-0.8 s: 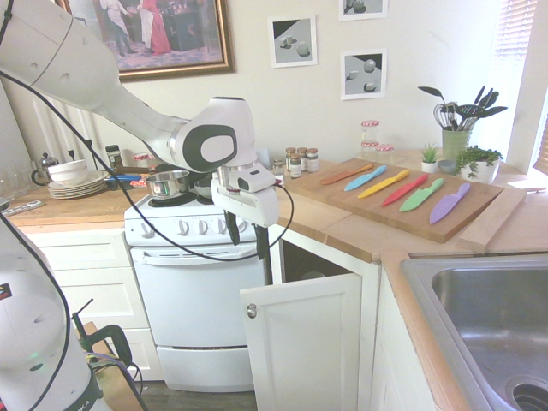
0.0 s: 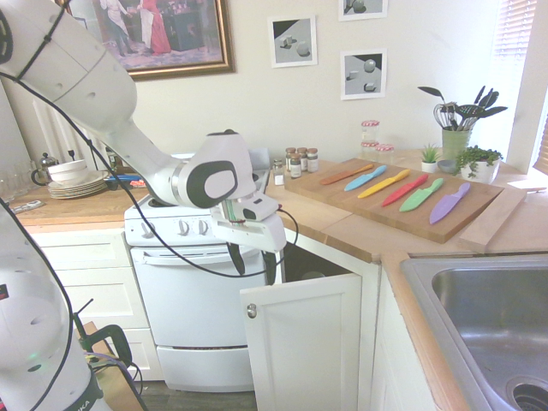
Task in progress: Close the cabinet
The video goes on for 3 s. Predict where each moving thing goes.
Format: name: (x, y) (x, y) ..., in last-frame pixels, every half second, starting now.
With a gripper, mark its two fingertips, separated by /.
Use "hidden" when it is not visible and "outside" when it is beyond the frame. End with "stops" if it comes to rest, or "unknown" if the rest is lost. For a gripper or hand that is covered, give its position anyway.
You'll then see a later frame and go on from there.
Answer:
robot gripper: (242, 276)/(271, 285) (256, 290)/(286, 297) (269, 304)/(301, 309) (276, 310)/(299, 313) (278, 310)/(289, 311) (276, 303)/(281, 304) (272, 294)/(277, 295)

